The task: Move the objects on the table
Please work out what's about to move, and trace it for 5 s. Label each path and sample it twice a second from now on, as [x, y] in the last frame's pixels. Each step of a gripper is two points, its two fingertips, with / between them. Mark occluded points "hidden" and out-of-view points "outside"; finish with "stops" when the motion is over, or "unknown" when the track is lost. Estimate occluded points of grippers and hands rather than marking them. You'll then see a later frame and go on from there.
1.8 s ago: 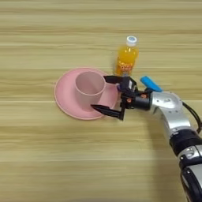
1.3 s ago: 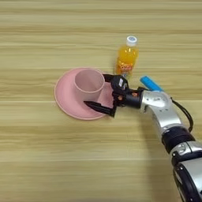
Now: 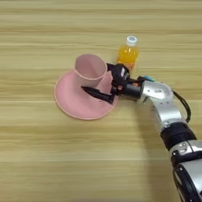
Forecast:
pink cup: [90, 73] [118, 50] [145, 26] [172, 11] [188, 14] [181, 35] [177, 47] [172, 59] [169, 65] stops
black robot gripper: [81, 87]/[90, 65] [105, 62]/[118, 43] [129, 36]/[147, 21] [154, 18]/[175, 5] [170, 22]/[191, 11] [165, 39]/[185, 29] [162, 51]/[182, 41] [159, 62]/[179, 52] [155, 67]/[175, 57] [156, 68]/[176, 57] [155, 70]/[176, 58]

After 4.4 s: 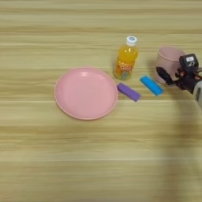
orange juice bottle: [127, 59] [127, 59] [127, 59] [127, 59] [127, 59] [127, 59] [127, 59] [127, 59] [127, 59] [126, 56] [126, 53]
black robot gripper: [156, 67]/[176, 57] [155, 70]/[176, 58] [154, 68]/[177, 56] [154, 60]/[178, 49] [153, 52]/[178, 42] [151, 42]/[176, 31] [146, 31]/[172, 16] [124, 41]/[147, 26] [118, 47]/[140, 34] [116, 48]/[139, 36] [115, 47]/[137, 36]

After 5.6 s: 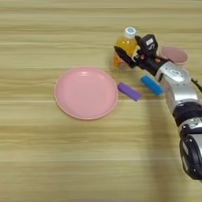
orange juice bottle: [125, 50] [107, 58] [90, 66] [76, 81] [71, 97] [70, 113] [69, 119] [69, 123] [68, 127] stops
black robot gripper: [114, 46]/[135, 36] [97, 58]/[114, 42] [79, 69]/[93, 48] [66, 86]/[76, 61] [62, 104]/[67, 76] [63, 121]/[63, 93] [63, 130]/[62, 99] [63, 137]/[61, 102] [62, 143]/[60, 106] [74, 124]/[75, 87] [87, 105]/[90, 68]

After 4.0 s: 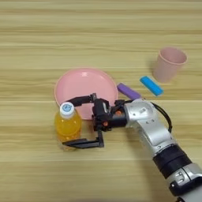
pink plate: [86, 93] [86, 93] [86, 93] [86, 93] [86, 93] [86, 93] [86, 92] [85, 88] [85, 80] [86, 73] [86, 73]
black robot gripper: [62, 143]/[60, 106] [74, 124]/[75, 87] [87, 105]/[90, 68] [96, 93]/[102, 56] [94, 106]/[99, 71] [93, 118]/[95, 87] [88, 120]/[93, 91] [86, 112]/[94, 86] [88, 103]/[99, 80] [91, 95]/[103, 74] [88, 96]/[99, 73]

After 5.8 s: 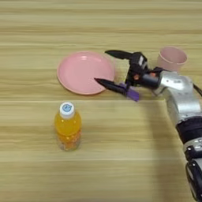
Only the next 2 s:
black robot gripper: [94, 79]/[105, 52] [129, 46]/[148, 25] [161, 35]/[184, 24] [170, 47]/[193, 39] [175, 58]/[197, 52]

